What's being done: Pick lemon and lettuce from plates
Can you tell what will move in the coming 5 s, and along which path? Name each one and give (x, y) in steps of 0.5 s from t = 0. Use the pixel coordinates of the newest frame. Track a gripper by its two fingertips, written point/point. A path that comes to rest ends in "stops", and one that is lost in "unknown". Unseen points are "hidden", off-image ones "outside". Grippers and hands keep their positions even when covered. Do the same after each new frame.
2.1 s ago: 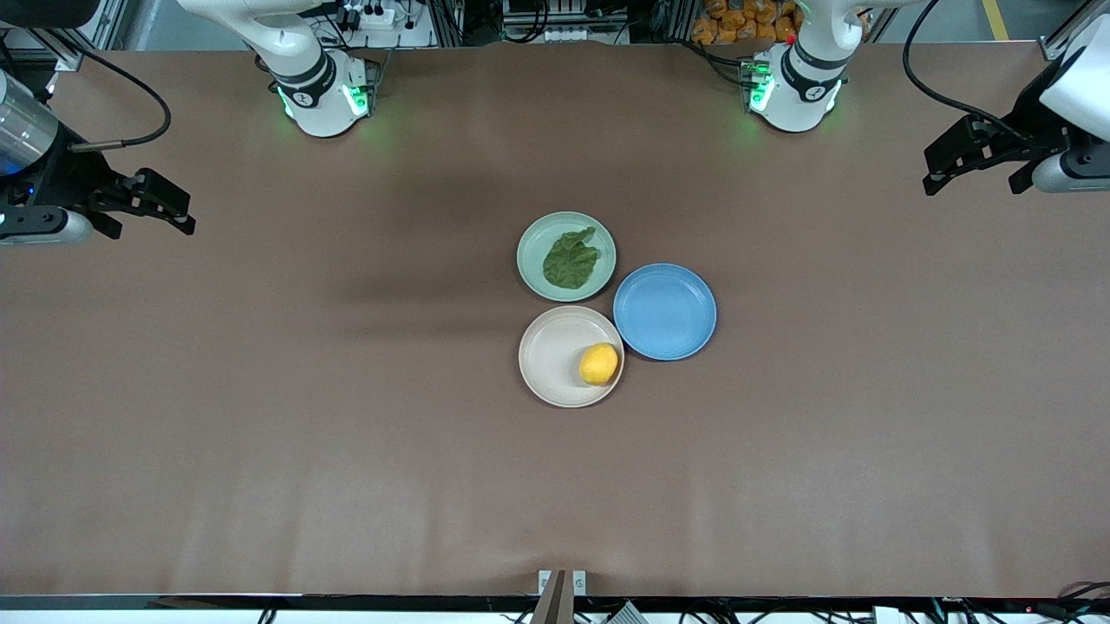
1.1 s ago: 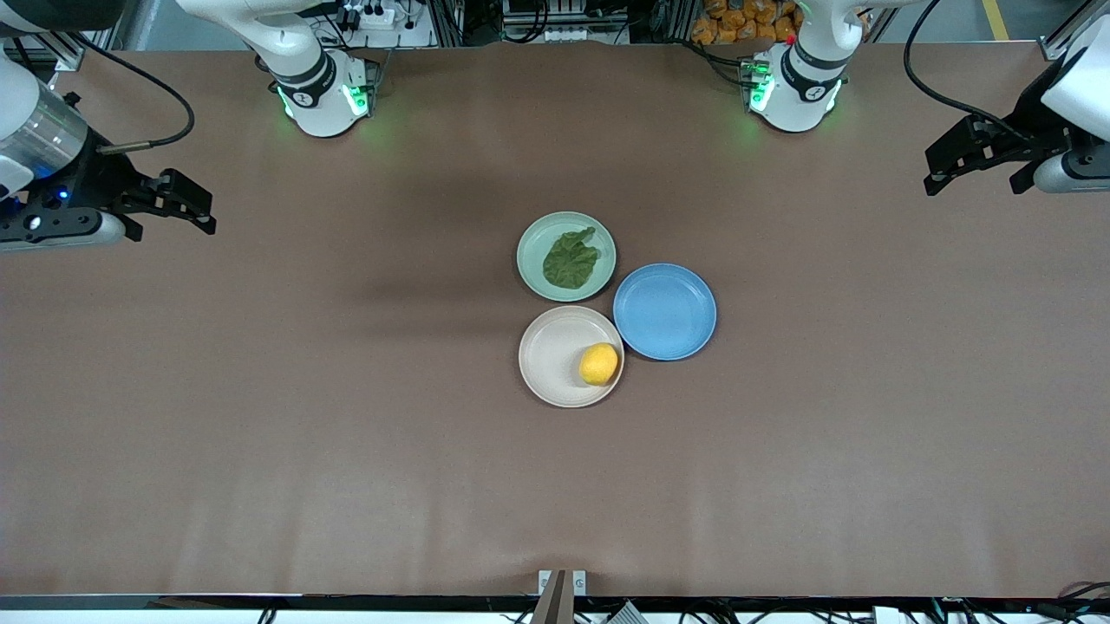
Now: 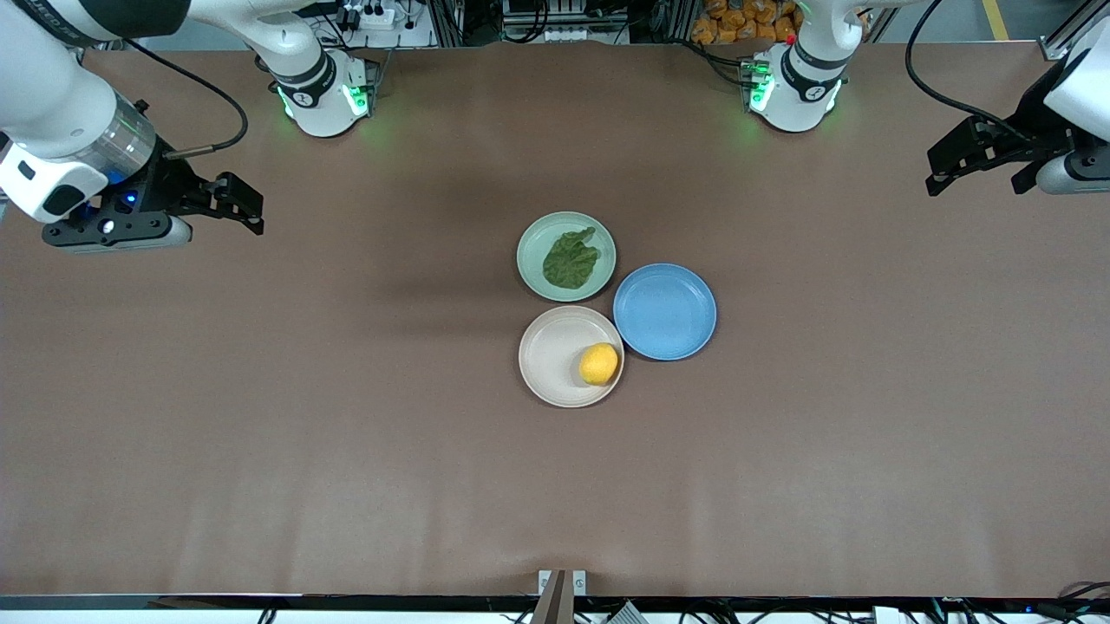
green lettuce leaf: (571, 258) (571, 258) (571, 258) (571, 258) (570, 260) (569, 262) (569, 263) (569, 263) (560, 261) (537, 253) (497, 253)
robot's left gripper: (932, 191)/(1010, 188) (931, 191)/(1009, 188) (930, 192)/(1008, 189) (912, 211)/(986, 209) (844, 268)/(911, 264) (827, 290)/(891, 283) (824, 294)/(887, 288) (807, 313)/(869, 305) (703, 370)/(756, 357) (650, 401)/(697, 383) (599, 381)/(644, 367)
robot's right gripper: (193, 235)/(259, 229) (237, 245)/(300, 241) (380, 254)/(436, 258) (486, 249)/(534, 257) (535, 244)/(578, 251) (549, 249)/(583, 256) (560, 246)/(584, 251) (564, 245)/(578, 248) (569, 249)/(569, 249) (556, 241)/(557, 241) (480, 223)/(481, 223)

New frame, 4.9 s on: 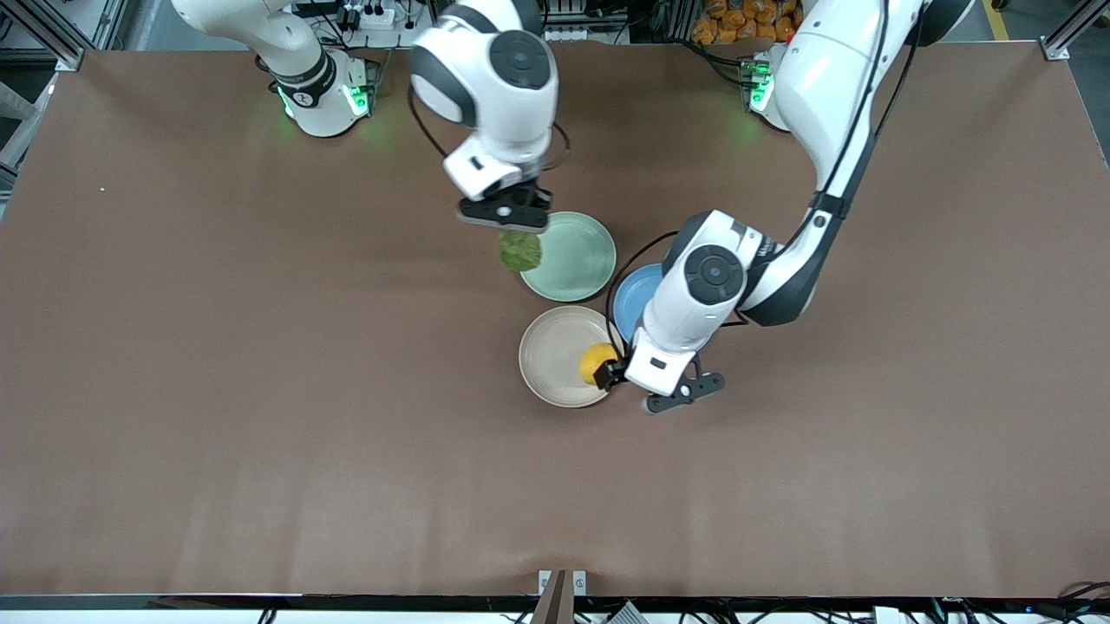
green lettuce leaf: (519, 248) (421, 271) (329, 316) (312, 342) (308, 351) (303, 351) (299, 352) (295, 360) stops
yellow lemon: (598, 364) (598, 364) (598, 364) (598, 364) (635, 365) (689, 367) (742, 369) (786, 365) (804, 362) stops
robot's left gripper: (607, 387)/(652, 371) (588, 371)/(633, 359) (574, 363)/(619, 354) (581, 368)/(618, 361) (581, 370)/(618, 362) (628, 366)/(669, 354) (724, 378)/(765, 365) (779, 371)/(819, 362) (789, 371)/(827, 363) (785, 377)/(832, 367) (841, 364)/(891, 348)
robot's right gripper: (507, 222)/(508, 222) (404, 244)/(405, 244) (306, 295)/(307, 295) (283, 323)/(284, 323) (293, 337)/(294, 337) (293, 335)/(294, 335) (285, 336)/(286, 336) (276, 344)/(277, 344) (273, 349)/(284, 349) (230, 343)/(279, 346) (180, 321)/(242, 325)

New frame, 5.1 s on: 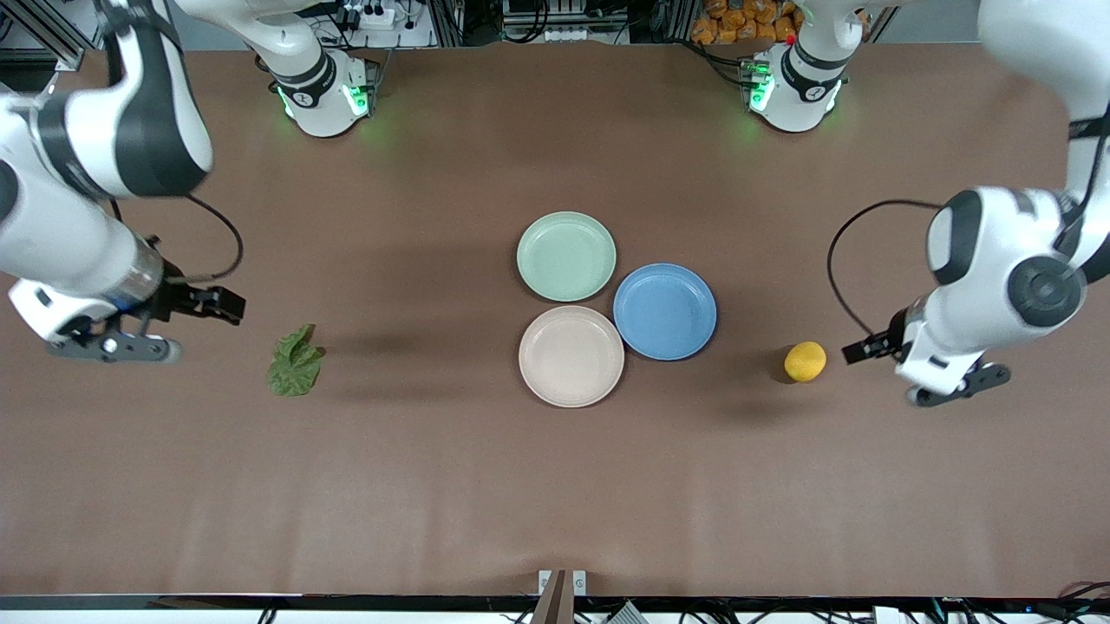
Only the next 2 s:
robot's left gripper: (851, 355)/(902, 338) (858, 281)/(908, 263) (887, 279)/(943, 266) (923, 224)/(994, 218) (945, 177)/(1025, 173)
robot's right gripper: (171, 315)/(235, 319) (116, 261)/(184, 265) (76, 242)/(146, 248) (76, 228)/(149, 229) (94, 234)/(163, 236)

